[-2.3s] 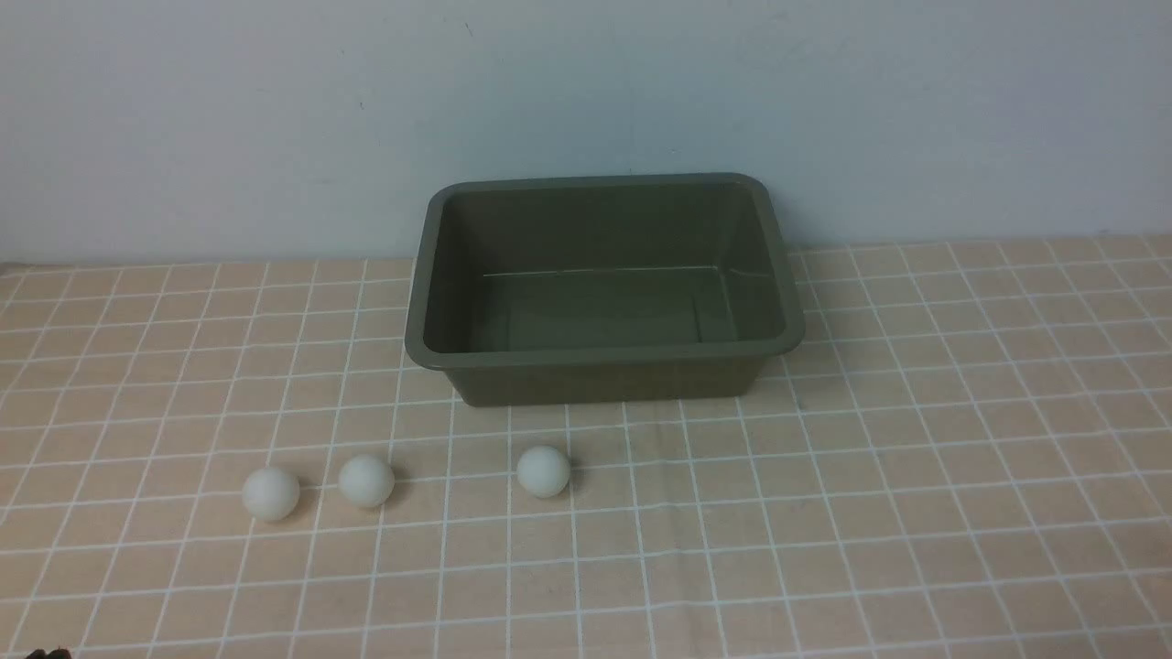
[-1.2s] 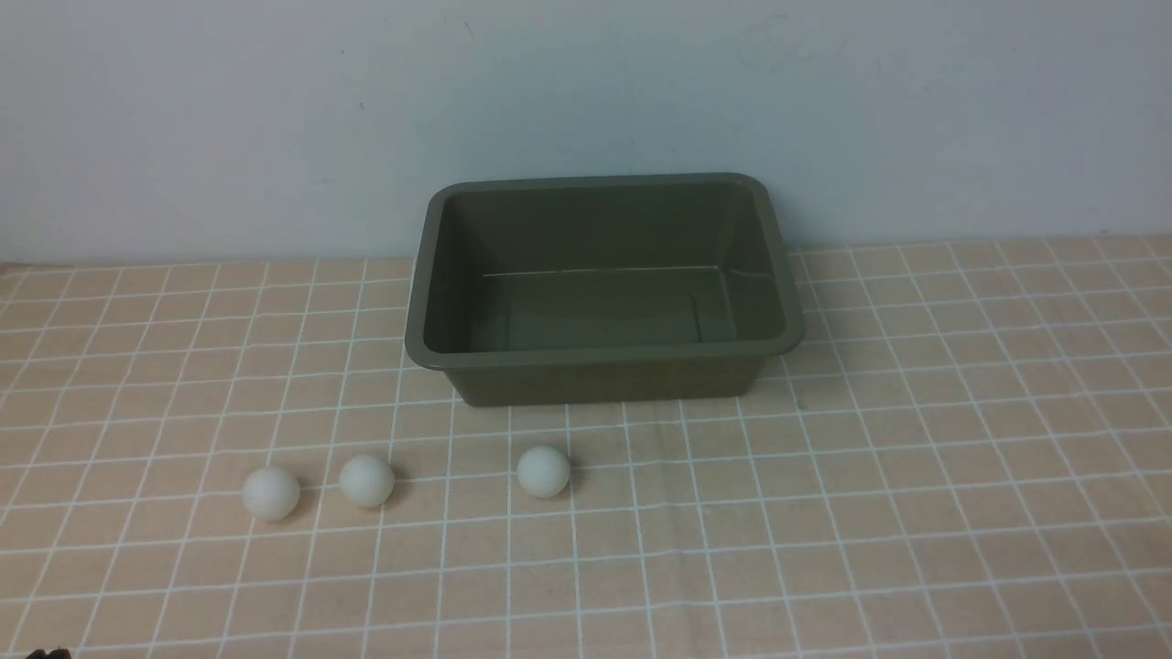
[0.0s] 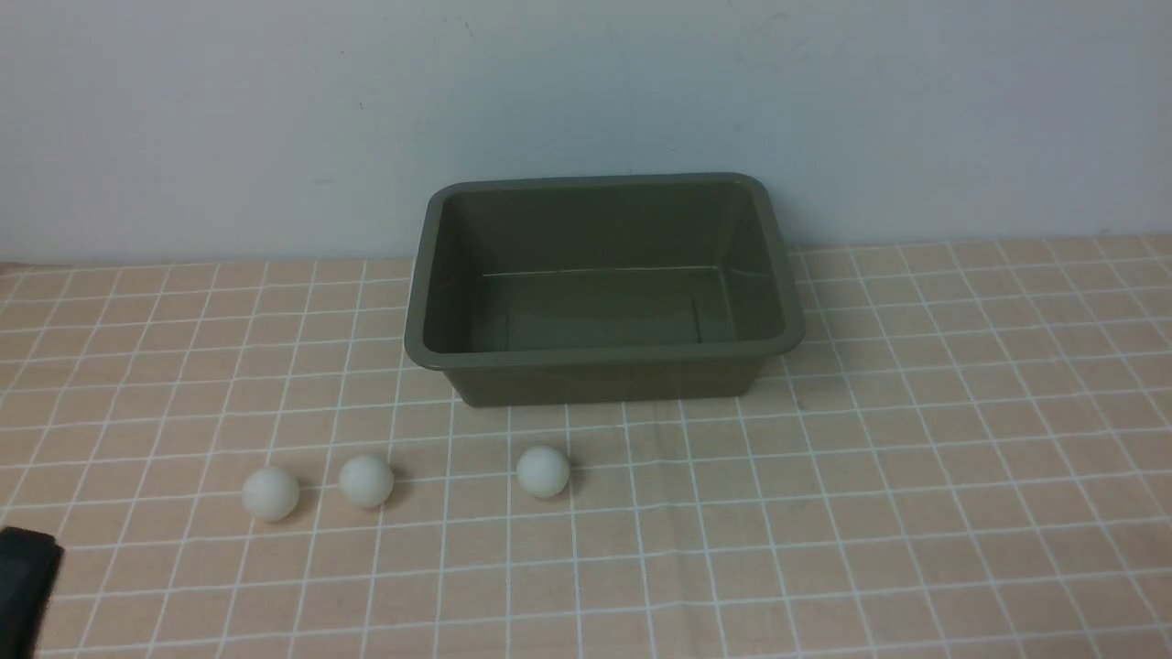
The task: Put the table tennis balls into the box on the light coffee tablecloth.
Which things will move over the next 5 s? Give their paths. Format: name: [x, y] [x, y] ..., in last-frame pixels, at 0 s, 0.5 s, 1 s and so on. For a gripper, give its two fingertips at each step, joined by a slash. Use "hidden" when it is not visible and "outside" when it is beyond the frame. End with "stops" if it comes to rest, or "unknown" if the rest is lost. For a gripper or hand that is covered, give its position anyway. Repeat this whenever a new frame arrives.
white table tennis ball: [271, 492] [271, 492] [271, 492] [271, 492] [271, 492] [271, 492] hidden hidden [483, 256] [506, 290] [535, 331]
robot's left gripper: [26, 544]/[21, 538] outside [243, 382]/[251, 381] [115, 476]/[125, 474] [186, 461]/[250, 463] [219, 453]/[286, 462] [248, 461]/[312, 473] [268, 462]/[313, 469] [391, 251]/[435, 262] [529, 304]/[569, 320] [437, 195]/[494, 227]

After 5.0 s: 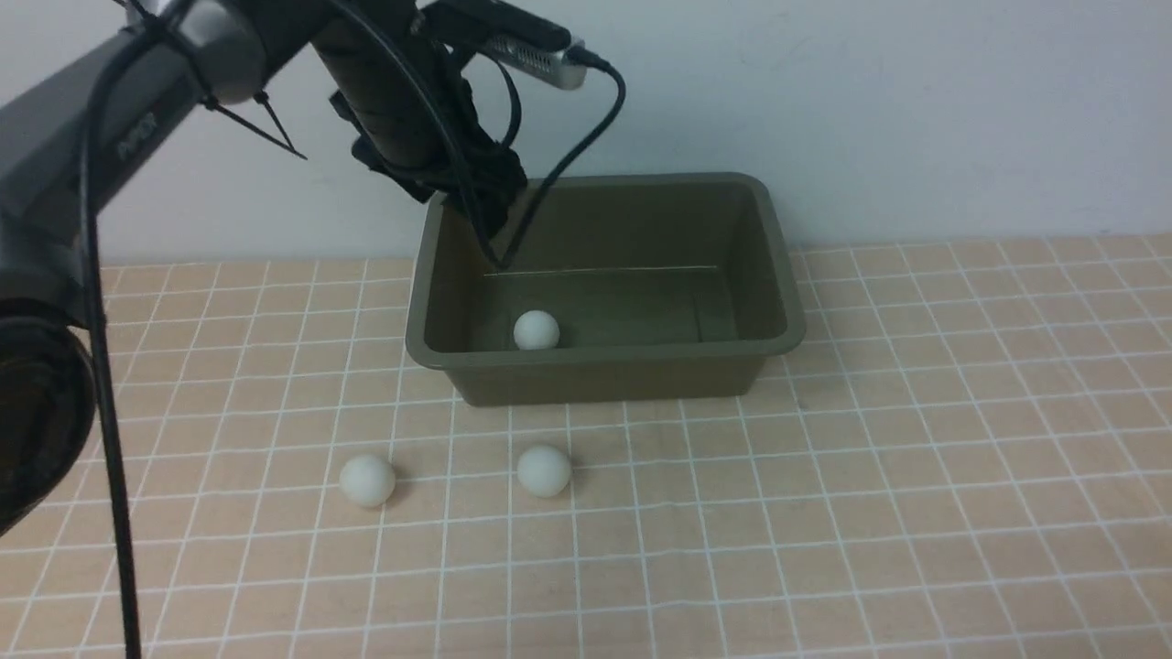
white table tennis ball: [535, 331] [547, 336] [564, 346] [571, 339] stops
white table tennis ball: [366, 480] [366, 480] [364, 478] [337, 420] [433, 314] [515, 323] hidden hidden hidden hidden hidden
robot's left gripper: [437, 195]/[494, 227] [303, 352]/[370, 382] [333, 443]/[392, 474] [337, 478]/[378, 500] [454, 213]/[495, 230] [498, 301]/[536, 323] [460, 199]/[513, 216] [410, 414]/[467, 441] [470, 466]/[518, 498] [488, 477]/[533, 508] [464, 472]/[502, 504]

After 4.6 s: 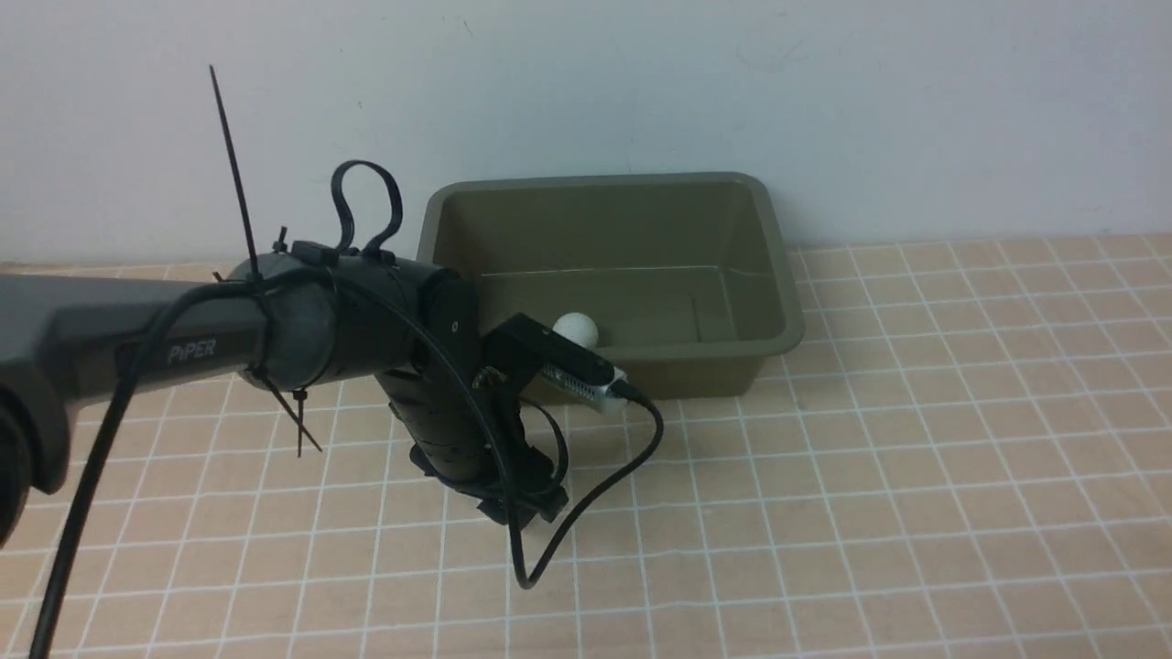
white table tennis ball: hidden hidden hidden [531, 278] [512, 269] [495, 269] stops
robot's left gripper: [486, 488]/[528, 518] [479, 398]/[516, 431] [562, 263]/[598, 292] [551, 278]/[598, 301] [512, 139]/[525, 145] [322, 182]/[322, 182] [133, 511]/[133, 511] outside [32, 618]/[32, 618] outside outside

